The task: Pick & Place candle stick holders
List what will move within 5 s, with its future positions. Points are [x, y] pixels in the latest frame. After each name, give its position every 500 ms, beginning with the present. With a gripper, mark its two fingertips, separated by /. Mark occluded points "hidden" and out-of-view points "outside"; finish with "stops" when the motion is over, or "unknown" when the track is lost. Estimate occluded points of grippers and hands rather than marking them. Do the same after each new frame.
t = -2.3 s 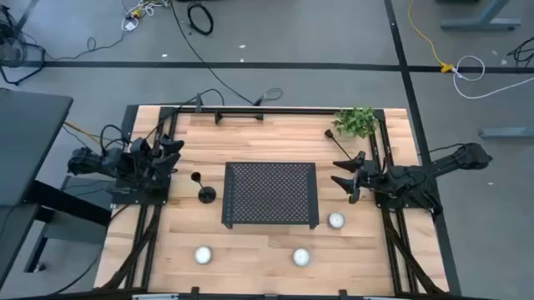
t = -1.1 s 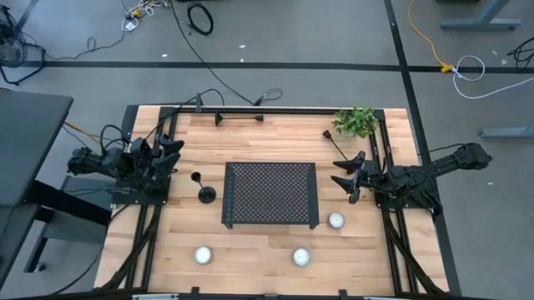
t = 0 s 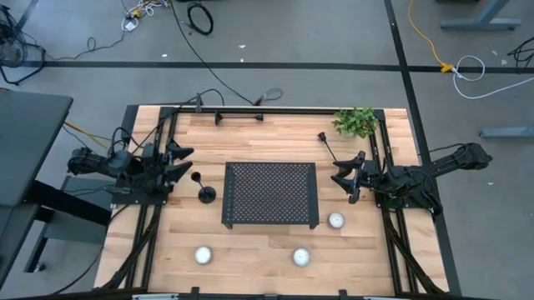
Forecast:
black candlestick holder: [331, 156] [341, 152] [345, 149] [343, 151] [338, 154] [332, 156] [337, 154] [344, 150] [346, 149] [345, 150] [340, 152]
robot's right gripper: [330, 176]/[333, 164] [336, 165]/[338, 154] [339, 146]/[346, 136] [336, 138]/[347, 130] [329, 142]/[340, 135] [328, 145]/[340, 139] [328, 151]/[339, 144] [331, 149]/[342, 142] [334, 155]/[345, 148] [332, 157]/[343, 151] [330, 152]/[340, 146]

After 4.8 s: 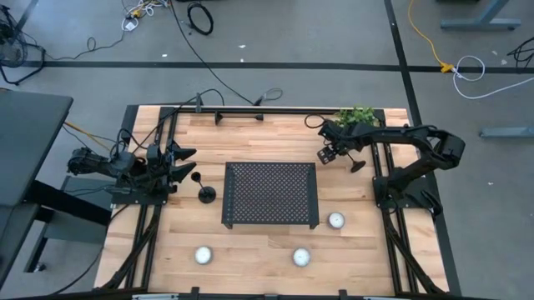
black candlestick holder: [344, 150] [337, 154] [335, 155] [335, 155] [336, 154] [337, 154] [333, 151] [324, 144] [316, 144] [310, 149] [304, 154]
robot's right gripper: [329, 154]/[340, 148] [330, 153]/[341, 147] [326, 156]/[337, 150] [327, 156]/[337, 150] [329, 154]/[333, 152] [331, 154]/[332, 154] [327, 150]/[327, 150] [319, 139]/[319, 139] [305, 134]/[305, 134] [297, 136]/[297, 136] [292, 148]/[292, 148]

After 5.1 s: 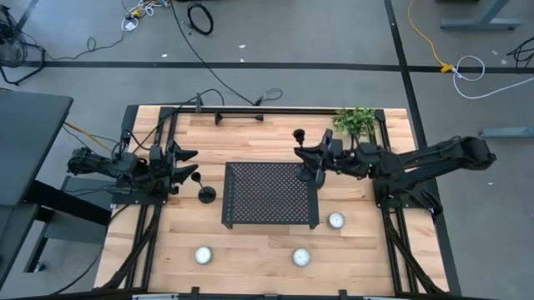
black candlestick holder: [302, 156] [307, 161] [306, 163] [304, 163] stops
robot's right gripper: [295, 151]/[295, 151] [304, 155]/[304, 155] [296, 160]/[296, 160] [296, 159]/[296, 159] [297, 160]/[297, 160] [296, 161]/[296, 159] [295, 164]/[296, 162] [294, 169]/[297, 158] [293, 173]/[298, 155] [296, 175]/[304, 156] [306, 178]/[315, 160]

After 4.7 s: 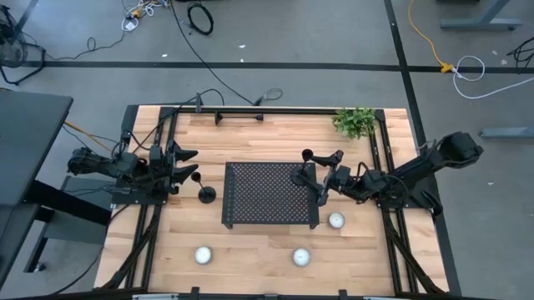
robot's right gripper: [300, 177]/[308, 158] [308, 183]/[317, 165] [320, 201]/[327, 182] [330, 215]/[334, 196] [330, 223]/[333, 206] [336, 229]/[341, 215] [336, 229]/[342, 216] [335, 228]/[341, 215] [335, 220]/[342, 211] [337, 218]/[338, 215] [338, 218]/[338, 218]

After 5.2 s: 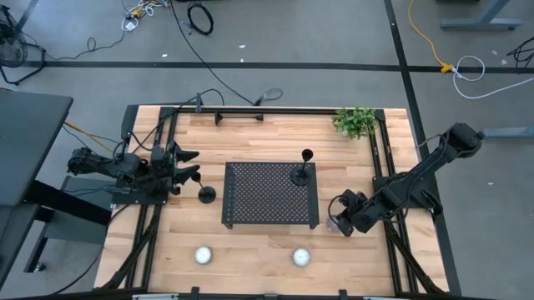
white candle in glass: [335, 224] [334, 210] [324, 205] [307, 205] [289, 201] [285, 200] [285, 199] [279, 197] [270, 194] [261, 191] [261, 192]
robot's left gripper: [201, 153]/[201, 166] [200, 153]/[201, 166] [203, 162]/[200, 176] [213, 167]/[211, 181] [229, 173]/[227, 189] [234, 176]/[231, 192] [234, 177]/[230, 193] [240, 179]/[237, 195] [245, 182]/[241, 198] [251, 182]/[248, 198] [259, 185]/[256, 201]
robot's right gripper: [337, 217]/[337, 217] [338, 202]/[338, 202] [326, 196]/[326, 196] [306, 196]/[306, 196] [286, 192]/[286, 192] [285, 192]/[285, 192] [287, 191]/[287, 191] [277, 182]/[277, 182] [266, 179]/[266, 179] [259, 180]/[259, 180] [259, 183]/[259, 183]

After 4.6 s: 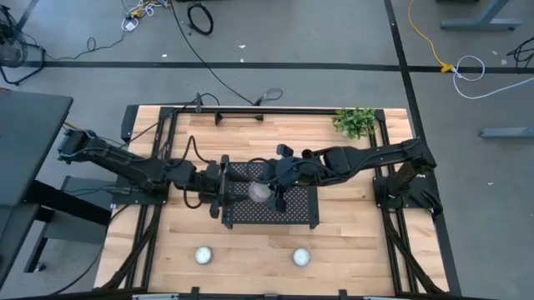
robot's left gripper: [252, 181]/[250, 197] [261, 187]/[258, 202] [262, 186]/[259, 203] [263, 186]/[259, 204] [263, 185]/[260, 203] [263, 186]/[259, 205] [262, 186]/[258, 204] [263, 186]/[259, 204] [263, 186]/[259, 203] [263, 187]/[261, 197] [262, 183]/[259, 198]

